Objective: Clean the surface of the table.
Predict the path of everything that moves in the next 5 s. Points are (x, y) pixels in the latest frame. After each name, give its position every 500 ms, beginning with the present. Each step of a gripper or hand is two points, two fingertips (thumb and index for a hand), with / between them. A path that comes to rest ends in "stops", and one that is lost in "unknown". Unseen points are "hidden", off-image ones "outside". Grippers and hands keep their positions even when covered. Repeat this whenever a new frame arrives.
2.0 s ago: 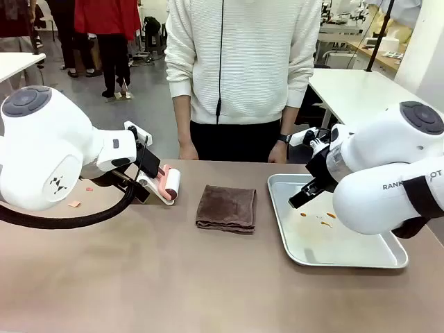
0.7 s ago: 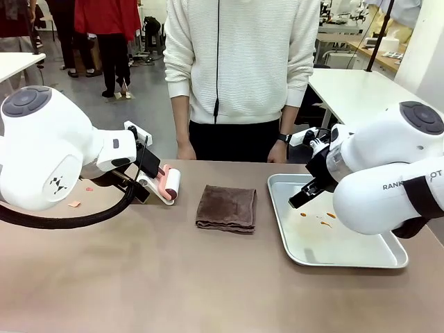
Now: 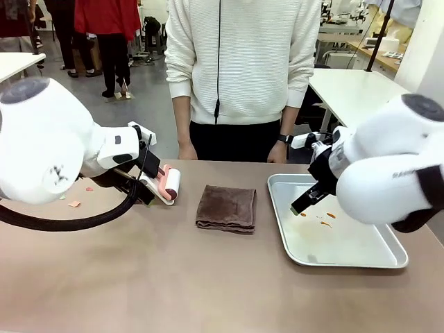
robot's left gripper: (150, 205)/(126, 190) (108, 169)/(83, 167) (10, 126)/(1, 146) outside outside outside (29, 112)/(13, 136) (88, 125)/(66, 138) (102, 140)/(81, 153) (106, 143)/(86, 156) (111, 143)/(92, 157)
robot's right gripper: (317, 197)/(293, 210) (350, 183)/(328, 171) (410, 173)/(407, 140) outside outside outside (419, 162)/(411, 131) (330, 165)/(305, 149) (286, 193)/(254, 186) (275, 203)/(242, 194) (272, 202)/(240, 193)

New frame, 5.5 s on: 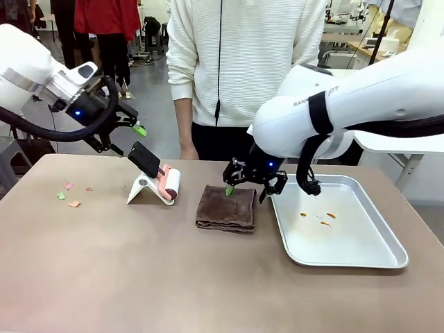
pink lint roller with black handle: (157, 172) (157, 172) (157, 172) (157, 172) (157, 172) (157, 172) (157, 172) (154, 168) (160, 149) (146, 141) (91, 132)
folded brown cloth: (227, 209) (227, 209) (227, 209) (227, 209) (227, 209) (228, 208) (228, 207) (229, 206) (237, 203) (233, 195) (253, 180)
robot's left gripper: (147, 138)/(126, 156) (155, 148)/(133, 165) (156, 151)/(133, 168) (154, 152)/(132, 168) (147, 163)/(145, 164) (145, 161)/(142, 163) (145, 160)/(140, 164) (142, 157)/(138, 160) (144, 142)/(141, 146) (128, 133)/(126, 139) (59, 116)/(61, 124)
robot's right gripper: (258, 202)/(228, 194) (254, 204)/(225, 197) (257, 207)/(228, 202) (258, 212)/(229, 208) (244, 216)/(239, 215) (239, 212)/(239, 212) (239, 211)/(237, 211) (239, 210)/(237, 209) (249, 204)/(246, 203) (232, 183)/(230, 181) (253, 179)/(252, 177)

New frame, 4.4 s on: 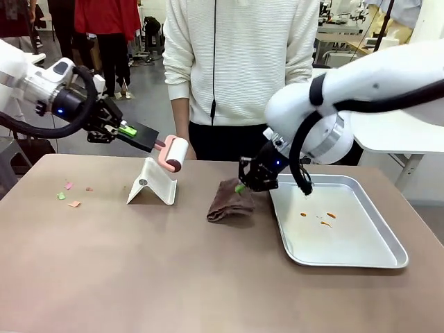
pink lint roller with black handle: (155, 144) (106, 127) (29, 152) (1, 154) (2, 156) (3, 158) (4, 159) (4, 159) (4, 159) (4, 159) (9, 165)
folded brown cloth: (232, 199) (240, 179) (305, 186) (388, 160) (425, 160) (422, 160) stops
human hand on the left: (192, 165)/(187, 173) (194, 165)/(188, 173) (194, 165)/(188, 173) (194, 165)/(188, 173) (194, 165)/(188, 173) (194, 164)/(188, 171) (192, 162)/(186, 168) (168, 147)/(152, 152) (133, 132)/(103, 135) (129, 134)/(99, 137) (129, 135)/(100, 138)
robot's left gripper: (135, 135)/(133, 141) (79, 118)/(80, 125) outside outside outside outside outside outside outside outside outside
robot's right gripper: (238, 192)/(236, 190) (242, 172)/(241, 170) (310, 180)/(310, 178) (405, 153)/(407, 150) (443, 154)/outside (438, 154)/(442, 151) stops

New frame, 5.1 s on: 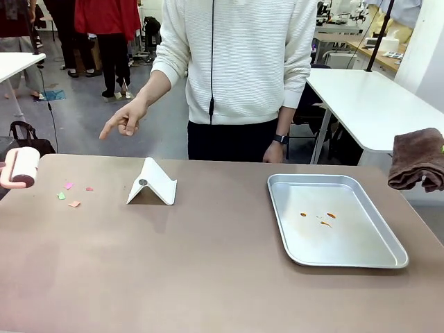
pink lint roller with black handle: (10, 166) (24, 182) (25, 187) (28, 191) (44, 188) (60, 185) (76, 182) (70, 171) (50, 178) (20, 196) (2, 206)
pink paper scrap: (69, 185) (69, 185) (69, 185) (69, 185) (81, 181) (94, 176) (107, 171) (102, 161) (78, 166) (41, 182) (19, 191)
green paper scrap: (61, 196) (61, 196) (61, 196) (62, 196) (77, 191) (93, 187) (109, 182) (104, 172) (78, 180) (38, 200) (13, 212)
human hand on the left: (129, 135)/(100, 139) (129, 135)/(100, 139) (128, 136)/(100, 139) (128, 137)/(100, 141) (141, 148)/(120, 152) (154, 158)/(141, 163) (166, 168)/(162, 175) (167, 169)/(162, 176) (178, 169)/(173, 177) (196, 168)/(191, 176) (207, 168)/(201, 175)
human hand on the right: (265, 165)/(271, 173) (264, 164)/(270, 172) (264, 164)/(269, 172) (262, 164)/(267, 171) (260, 166)/(266, 173) (259, 167)/(264, 175) (257, 169)/(263, 177) (259, 171)/(264, 178) (266, 171)/(272, 179) (278, 171)/(283, 179) (283, 171)/(288, 179)
robot's left gripper: outside outside outside outside (13, 190)/(11, 195) (36, 184)/(34, 189) (56, 179)/(54, 185) (57, 175)/(55, 180) outside outside outside

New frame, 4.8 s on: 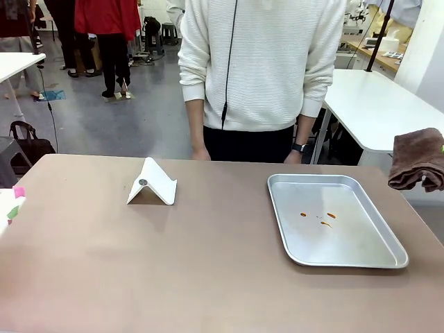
folded brown cloth: (420, 160) (420, 160) (419, 160) (415, 163) (398, 178) (379, 196) (362, 209) (350, 212) (337, 215) (317, 216) (302, 217)
human hand on the left: (207, 168)/(202, 176) (206, 167)/(200, 175) (203, 166)/(197, 174) (197, 166)/(192, 174) stops
human hand on the right: (284, 171)/(289, 179) (281, 170)/(286, 178) (277, 169)/(282, 177) (272, 168)/(278, 176) stops
robot's right gripper: (438, 154)/(442, 150) (438, 154)/(442, 150) (438, 154)/(442, 150) (435, 155)/(439, 152) (396, 172)/(396, 169) (373, 193)/(372, 191) (363, 206)/(361, 205) (346, 215)/(343, 214) (327, 216)/(325, 215) (307, 218)/(305, 217) (292, 221)/(290, 221)

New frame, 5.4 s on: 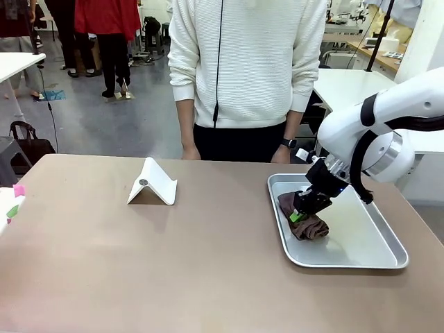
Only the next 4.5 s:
folded brown cloth: (303, 216) (323, 212) (348, 211) (350, 210) (342, 193) (360, 161) (404, 159) (409, 169) stops
robot's right gripper: (294, 221)/(292, 220) (317, 215)/(315, 214) (339, 213)/(337, 212) (343, 213)/(341, 212) (328, 187)/(327, 185) (364, 143)/(367, 139) (425, 152)/(429, 148) (422, 157)/(426, 153) stops

